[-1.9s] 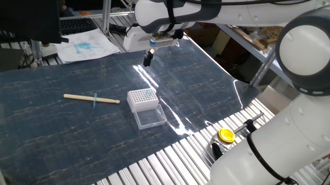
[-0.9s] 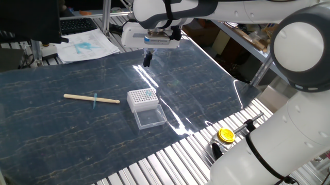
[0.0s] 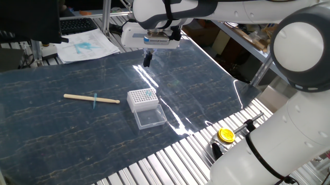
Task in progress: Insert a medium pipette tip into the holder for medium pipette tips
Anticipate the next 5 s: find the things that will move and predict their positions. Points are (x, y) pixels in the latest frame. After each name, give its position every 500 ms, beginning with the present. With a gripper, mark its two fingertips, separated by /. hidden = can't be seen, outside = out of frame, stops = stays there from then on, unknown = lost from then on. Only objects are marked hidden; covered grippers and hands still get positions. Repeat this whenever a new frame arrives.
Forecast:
gripper: (146, 66)/(146, 66) (147, 66)/(147, 66) (146, 66)/(146, 66) (146, 66)/(146, 66) (146, 67)/(146, 67) (142, 66)/(142, 66) (132, 69)/(132, 69) (123, 72)/(123, 72) (120, 72)/(120, 72) stops

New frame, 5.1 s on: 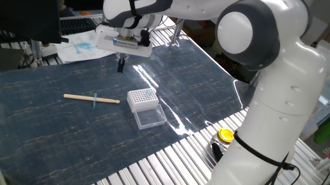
gripper: (120, 72)/(120, 72) (117, 73)/(117, 73) (109, 76)/(109, 76) (104, 79)/(104, 79) (100, 82)/(100, 82) (97, 85)/(97, 85) stops

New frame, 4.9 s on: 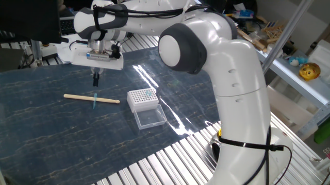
gripper: (96, 86)/(96, 86) (97, 85)/(97, 85) (97, 85)/(97, 85) (96, 85)/(96, 85) (97, 87)/(97, 87) (97, 88)/(97, 88) (97, 89)/(97, 89) (97, 89)/(97, 89) (97, 89)/(97, 89) (106, 89)/(87, 88) (106, 90)/(86, 89)

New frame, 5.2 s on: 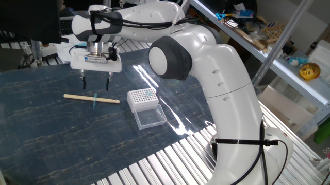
gripper: (106, 91)/(86, 90) (106, 94)/(86, 93) (105, 96)/(86, 94) (105, 97)/(86, 95) (105, 97)/(85, 95) (105, 98)/(85, 96) (105, 98)/(85, 96) (105, 98)/(85, 96) (105, 98)/(85, 96) (99, 97)/(91, 96) (97, 92)/(96, 92)

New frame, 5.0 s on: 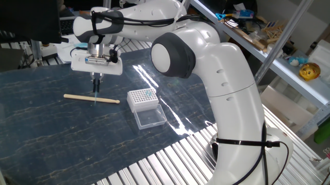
blue pipette tip: (96, 97) (98, 94) (102, 90) (105, 88) (107, 85) (108, 82) (110, 79) (109, 79) (113, 77) (119, 75) (125, 74)
gripper: (97, 92)/(96, 92) (99, 88)/(99, 88) (101, 87)/(101, 87) (105, 83)/(104, 83) (106, 80)/(106, 80) (108, 75)/(107, 75) (108, 74)/(107, 74) (108, 73)/(107, 73) (111, 71)/(110, 71) (118, 69)/(117, 69) (124, 69)/(123, 69)

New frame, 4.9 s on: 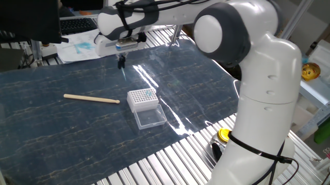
blue pipette tip: (124, 73) (129, 76) (133, 78) (135, 81) (137, 85) (137, 86) stops
gripper: (121, 68)/(121, 68) (127, 71)/(126, 71) (131, 74)/(131, 74) (133, 75)/(133, 76) (135, 79)/(134, 80) (135, 81)/(135, 82) stops

